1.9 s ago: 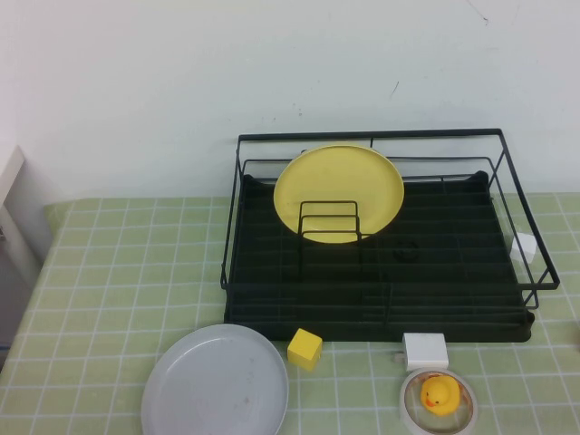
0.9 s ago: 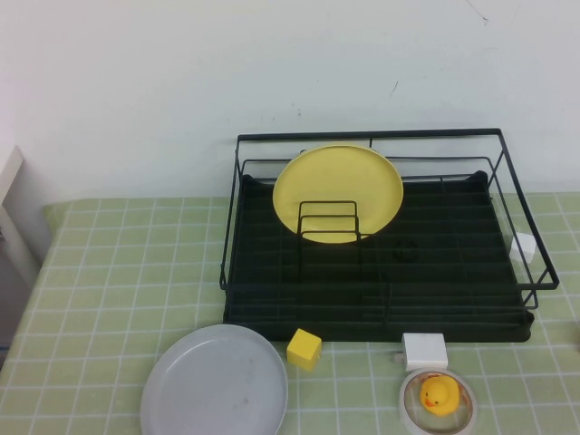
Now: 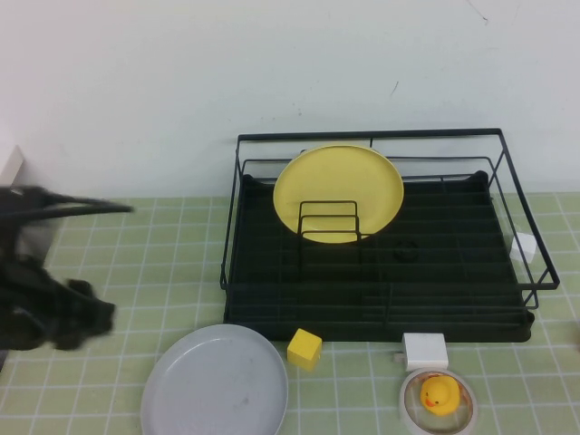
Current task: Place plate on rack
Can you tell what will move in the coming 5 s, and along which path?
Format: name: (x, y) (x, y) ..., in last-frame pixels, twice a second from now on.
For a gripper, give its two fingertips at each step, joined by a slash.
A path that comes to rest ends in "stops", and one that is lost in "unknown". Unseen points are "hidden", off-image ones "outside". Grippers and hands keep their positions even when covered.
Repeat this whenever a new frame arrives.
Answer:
grey plate: (215, 387) (215, 387) (215, 387) (215, 387) (237, 400) (295, 372) (309, 304) (378, 295) (381, 298) (384, 301) (389, 285)
yellow cube: (304, 349) (304, 349) (304, 349) (304, 349) (306, 349) hidden hidden hidden hidden hidden (324, 357)
robot's left gripper: (77, 300)/(110, 300) (130, 334)/(172, 328) (136, 355)/(174, 349) (163, 354)/(192, 348) (193, 361)/(210, 358) (236, 363)/(236, 363) (235, 262)/(235, 262) (277, 210)/(278, 210) (284, 212)/(285, 213) (284, 211)/(285, 212) (280, 211)/(305, 229)
robot's right gripper: outside outside outside outside outside outside outside outside (513, 246)/(523, 217) (432, 293)/(441, 268) (426, 277)/(430, 268)

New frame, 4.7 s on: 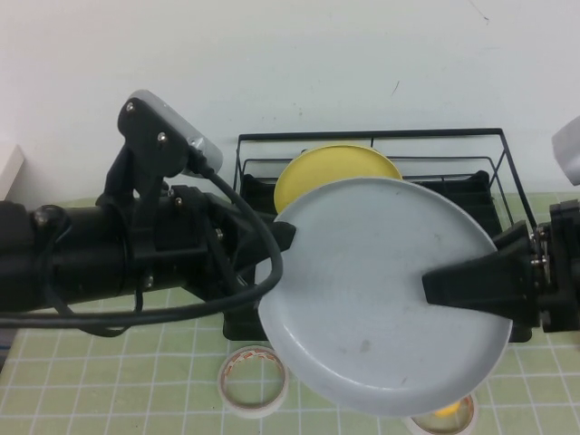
grey plate: (383, 297) (393, 276) (359, 164) (339, 107) (334, 155) (330, 177) (335, 202) (336, 208) stops
robot's left gripper: (284, 211)/(284, 211) (263, 192)/(299, 216) (133, 244)/(136, 245) (53, 393)/(53, 393) (3, 417)/(3, 417) outside (6, 421)/(6, 421) outside stops
robot's right gripper: (424, 289)/(429, 280) (432, 256)/(437, 247) (392, 137)/(396, 126) (366, 84)/(368, 72) (362, 142)/(365, 132) (352, 158)/(355, 148) (353, 116)/(368, 89) outside (548, 27)/(549, 26) outside outside

